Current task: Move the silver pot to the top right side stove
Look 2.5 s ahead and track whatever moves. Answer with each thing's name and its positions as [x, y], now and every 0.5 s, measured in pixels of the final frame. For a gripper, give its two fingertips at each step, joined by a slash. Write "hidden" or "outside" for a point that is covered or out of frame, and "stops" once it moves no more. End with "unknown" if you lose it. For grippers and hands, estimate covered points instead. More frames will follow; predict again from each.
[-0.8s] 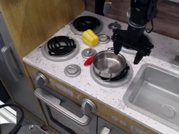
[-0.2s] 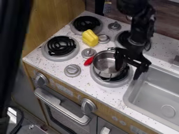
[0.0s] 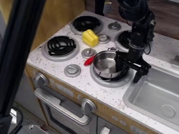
silver pot: [109, 64] [107, 63] [107, 55] [112, 36] [125, 39] [132, 39]
black gripper: [118, 73]/[135, 83] [118, 72]/[126, 76] [118, 64]/[120, 65] [121, 47]/[123, 49] [132, 50]/[135, 51] [139, 49]/[141, 50]

